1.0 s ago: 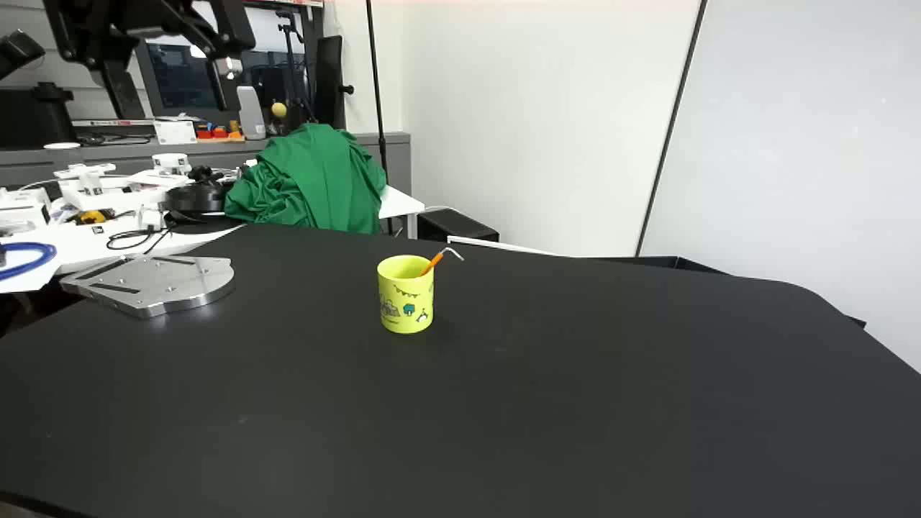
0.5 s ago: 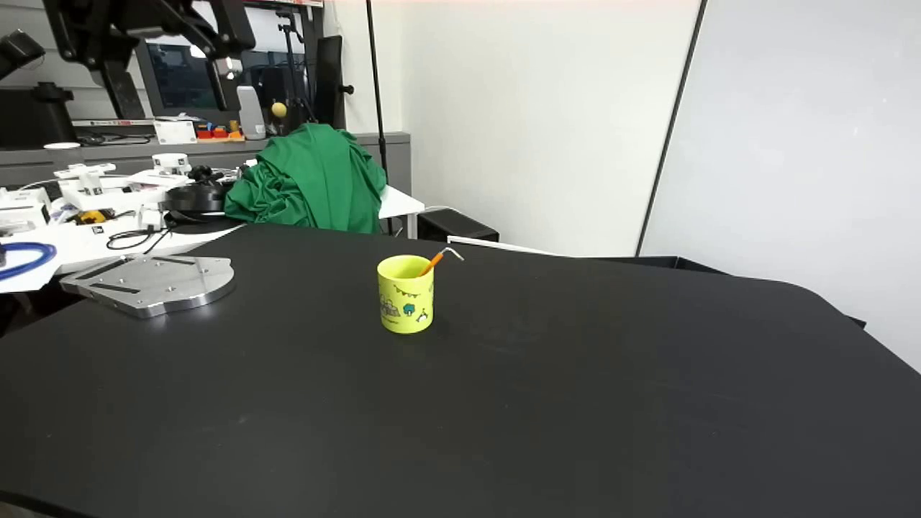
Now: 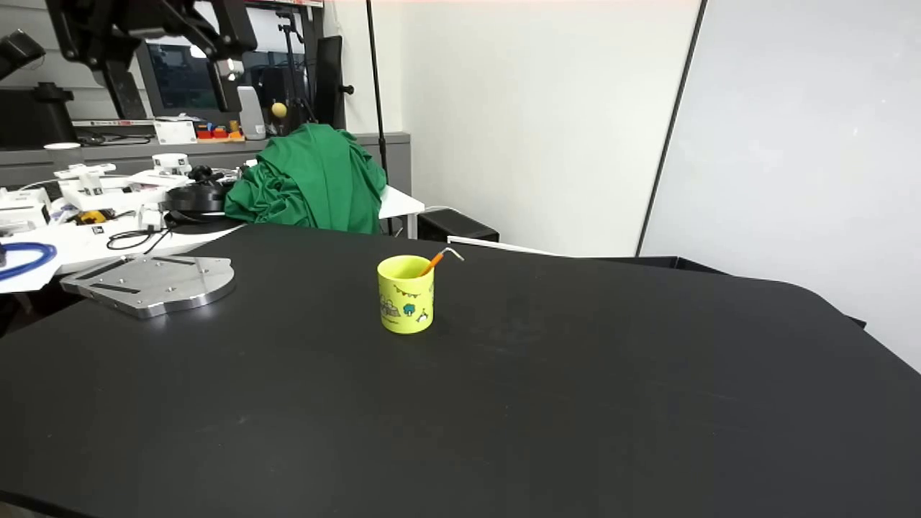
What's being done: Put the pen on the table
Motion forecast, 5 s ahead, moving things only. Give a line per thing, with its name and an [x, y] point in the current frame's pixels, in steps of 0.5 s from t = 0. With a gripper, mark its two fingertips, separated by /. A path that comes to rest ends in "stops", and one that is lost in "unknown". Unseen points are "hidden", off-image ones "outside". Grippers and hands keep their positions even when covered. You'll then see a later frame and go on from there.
orange pen-like hex key: [419, 282] [419, 282] [419, 282] [419, 282] [419, 282] [419, 282] [419, 282] [419, 282] [419, 282] [417, 282] [414, 263]
gripper: [230, 107]/[141, 113] [275, 109]/[190, 97] [358, 126]/[284, 109] [441, 141]/[383, 125] [472, 200]/[423, 184] [463, 244]/[423, 224] [462, 250]/[435, 230] [464, 267]/[453, 247] [447, 261]/[457, 246] [437, 261]/[448, 254] [436, 266]/[438, 264]

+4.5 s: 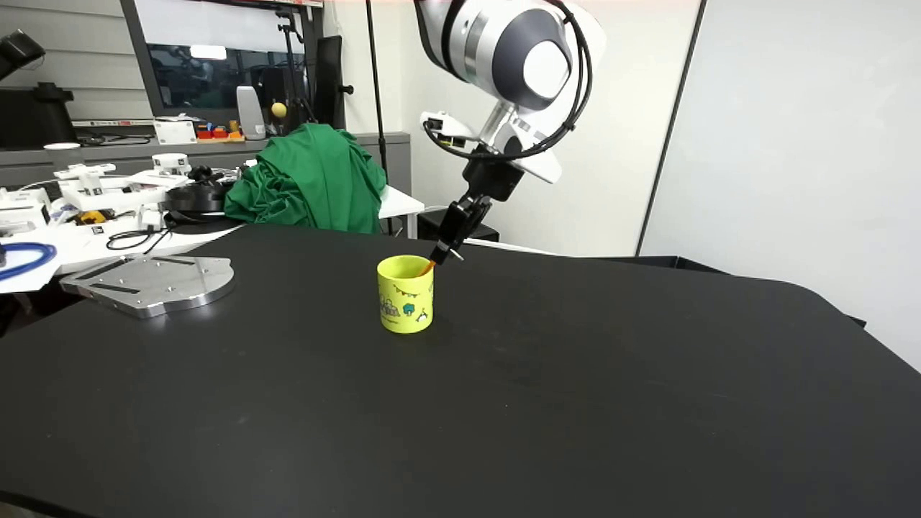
orange pen-like hex key: [417, 282] [414, 261] [417, 240] [462, 219] [518, 213] [602, 251] [647, 283] [631, 305] [616, 328] [610, 357] [604, 387]
gripper: [437, 262]/[447, 256] [436, 265]/[438, 264] [439, 212]/[441, 211] [456, 156]/[457, 156] [537, 187]/[536, 187] [608, 222]/[606, 223] [635, 243]/[633, 244] [617, 269]/[614, 269] [606, 291]/[603, 291] [600, 299]/[599, 299] [585, 281]/[576, 277]

